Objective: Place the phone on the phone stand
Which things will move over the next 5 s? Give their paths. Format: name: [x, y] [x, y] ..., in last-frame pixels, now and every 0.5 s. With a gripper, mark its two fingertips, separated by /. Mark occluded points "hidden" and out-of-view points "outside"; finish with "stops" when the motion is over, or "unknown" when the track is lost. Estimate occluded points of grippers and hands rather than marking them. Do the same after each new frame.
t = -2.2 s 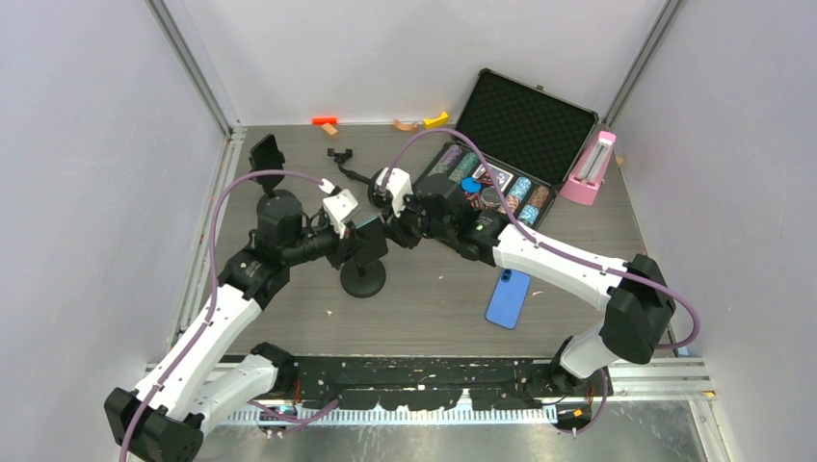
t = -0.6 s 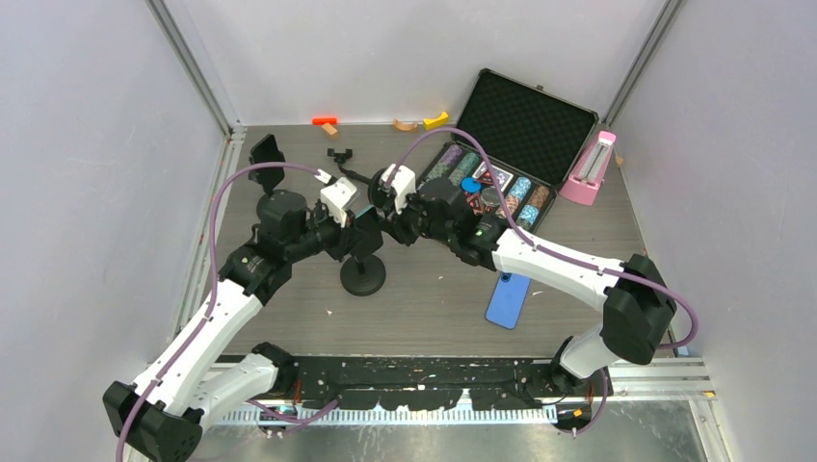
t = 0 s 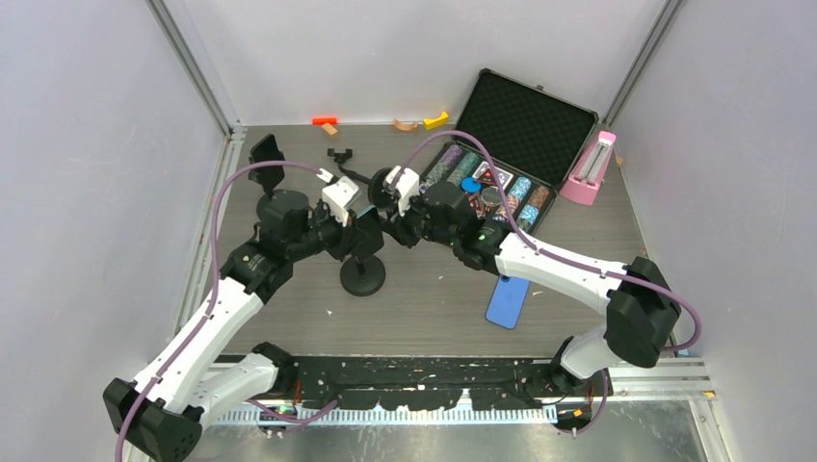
black phone: [368, 231] [368, 234] [340, 247] [310, 256] [291, 249] [293, 251] [333, 263] [373, 274] [385, 277] stops
black round-base phone stand: [363, 262] [361, 263] [311, 246] [266, 229] [265, 221] [266, 219] [263, 218] stops
left gripper: [365, 232]/[355, 249] [365, 237]/[354, 252] [342, 252]/[330, 263] [316, 263]/[304, 272] [296, 258]/[284, 266] [298, 258]/[287, 266] [334, 263]/[329, 272] [371, 268]/[371, 278] [381, 269]/[383, 279] stops
right gripper: [380, 219]/[391, 235] [385, 228]/[401, 244] [405, 236]/[420, 253] [420, 243]/[435, 262] [411, 247]/[430, 267] [410, 249]/[430, 268] [405, 257]/[431, 269] [399, 264]/[431, 269] [391, 263]/[413, 273] [385, 262]/[398, 277] [386, 263]/[397, 277]

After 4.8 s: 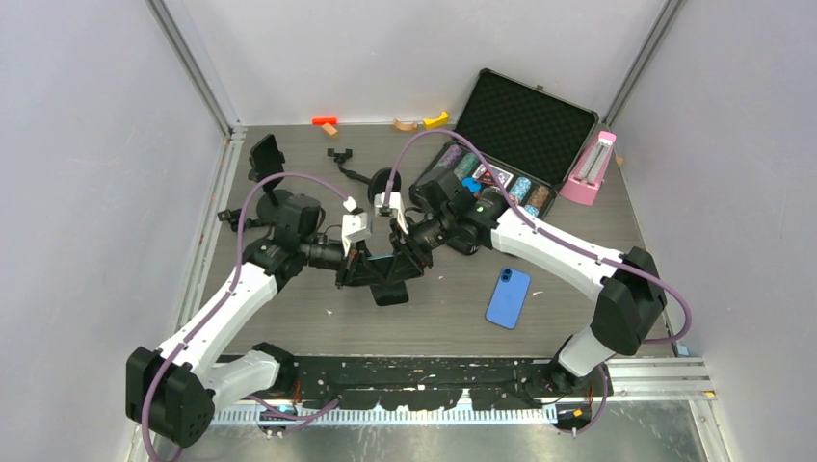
black phone: [388, 281] [389, 281] [397, 256] [402, 243] [404, 237] [403, 238] [403, 239] [404, 241] [411, 238] [428, 228] [429, 231]
left gripper: [384, 271]/[386, 281] [384, 272]/[387, 282] [384, 258]/[392, 282] [398, 252]/[406, 268] [403, 251]/[411, 263] [403, 251]/[411, 263] [403, 251]/[411, 263] [399, 247]/[409, 264] [378, 231]/[383, 259] [336, 205]/[326, 244] [327, 212]/[316, 249]
right gripper: [386, 263]/[398, 278] [387, 264]/[394, 276] [407, 239]/[407, 251] [406, 225]/[405, 236] [399, 219]/[396, 231] [399, 218]/[395, 230] [402, 218]/[398, 228] [403, 220]/[399, 230] [410, 217]/[406, 227] [427, 208]/[423, 218] [428, 211]/[424, 221]

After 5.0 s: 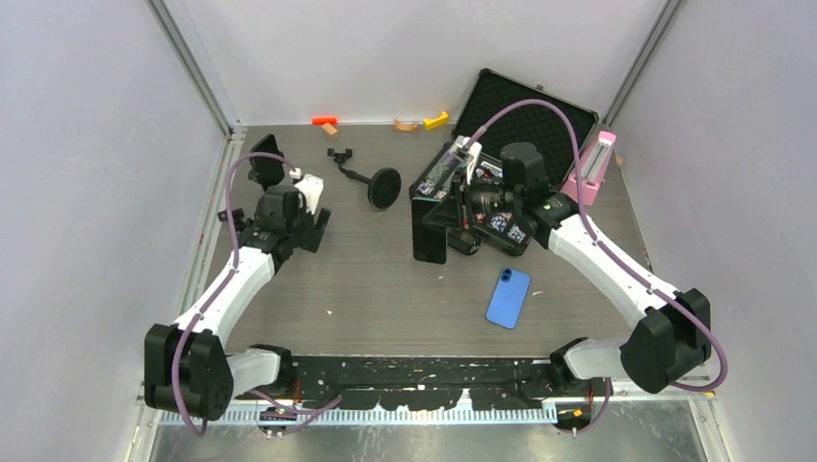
black phone: [429, 231] [429, 233] [429, 236] [429, 236] [428, 238] [430, 239] [438, 231] [450, 218] stops
black round-base phone stand: [259, 216] [262, 215] [269, 212] [273, 215] [255, 232] [241, 220] [255, 178] [328, 190] [346, 184] [358, 180] [359, 181]
left gripper: [327, 212]/[315, 250] [327, 210]/[317, 242] [319, 212]/[312, 235] [311, 231]/[303, 251] [295, 249]/[288, 265] [282, 245]/[271, 257] [293, 212]/[280, 224] [335, 194]/[323, 205] [346, 203]/[335, 211] [380, 154]/[367, 165] [393, 149]/[379, 166]
right gripper: [428, 211]/[424, 221] [427, 213]/[423, 223] [426, 216]/[423, 226] [426, 216]/[423, 226] [427, 217]/[423, 227] [428, 218]/[424, 228] [437, 210]/[433, 220] [448, 198]/[445, 208] stops

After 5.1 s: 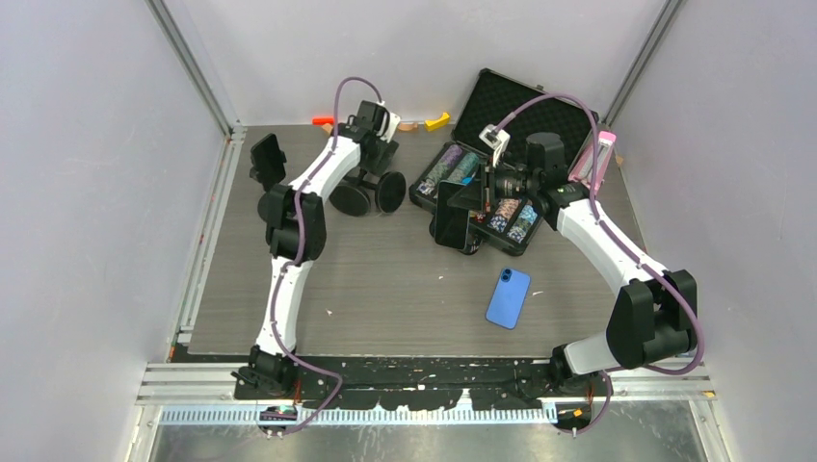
black round-base phone stand: [359, 181] [359, 181] [350, 181] [362, 182] [382, 246] [392, 260] stops
left gripper: [394, 149]/[380, 167] [387, 151]/[374, 165] [369, 145]/[356, 158] [368, 168]/[359, 179] [386, 229]/[386, 241] [394, 239]/[390, 264] [388, 230]/[380, 279] [382, 242]/[360, 276] [385, 241]/[375, 254] [383, 238]/[373, 250] [380, 236]/[371, 248]

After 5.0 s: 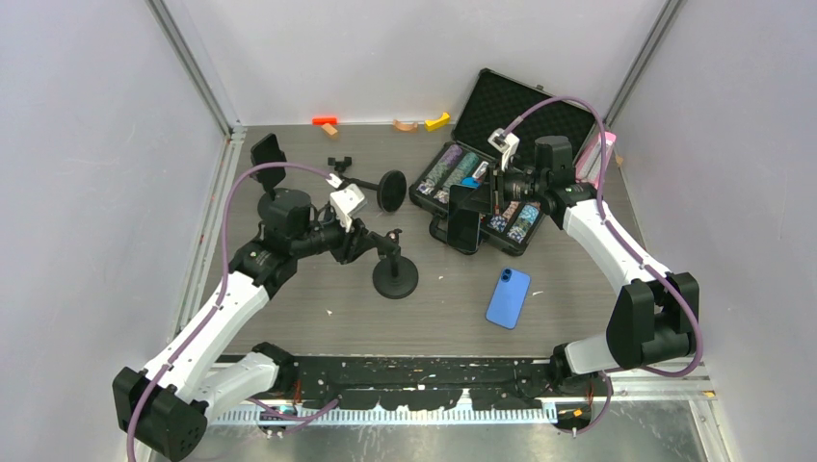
black phone: [465, 218] [464, 217] [456, 218] [415, 231] [391, 243] [385, 247] [378, 251] [381, 259] [387, 255] [389, 252] [391, 245]
black round-base phone stand: [393, 265] [393, 265] [394, 265] [398, 261] [405, 258] [406, 260] [408, 262] stops
left gripper: [380, 236]/[371, 248] [380, 236]/[371, 247] [381, 234]/[372, 245] [386, 229]/[377, 241] [387, 225]/[379, 239] stops
right gripper: [463, 197]/[460, 207] [463, 196]/[460, 206] [455, 197]/[451, 207] [413, 212]/[409, 222] [388, 227]/[385, 238] [383, 232]/[382, 244] [377, 237]/[379, 250] [378, 248]/[384, 259] [384, 242]/[389, 253] [383, 236]/[383, 248] [388, 229]/[386, 240]

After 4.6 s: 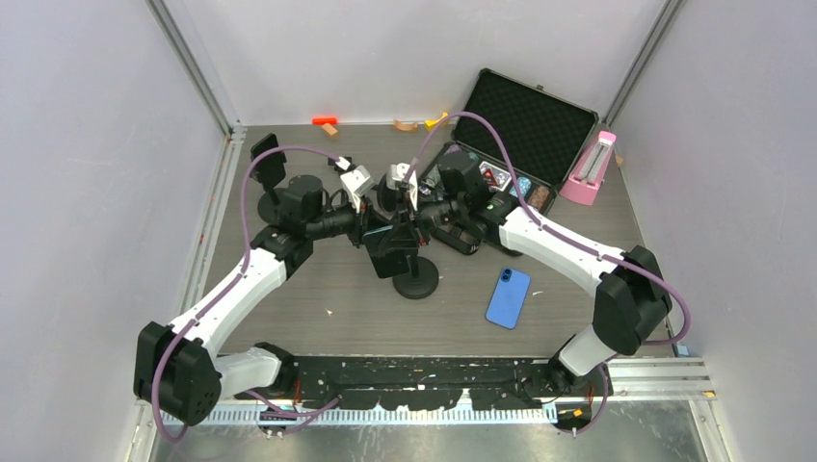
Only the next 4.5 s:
black phone: [389, 251] [392, 245] [394, 238] [397, 241] [405, 239] [413, 238] [415, 234] [416, 229] stops
left gripper: [391, 226]/[384, 239] [392, 226]/[385, 239] [394, 226]/[387, 239] [395, 226]/[387, 238] [399, 223]/[391, 236] [402, 221]/[395, 234] [404, 219]/[396, 232] stops
right gripper: [383, 236]/[383, 248] [388, 229]/[386, 240] [393, 221]/[390, 232] [397, 224]/[393, 234] [406, 222]/[402, 232] [414, 220]/[411, 230] [417, 216]/[414, 226] [418, 210]/[414, 221] stops

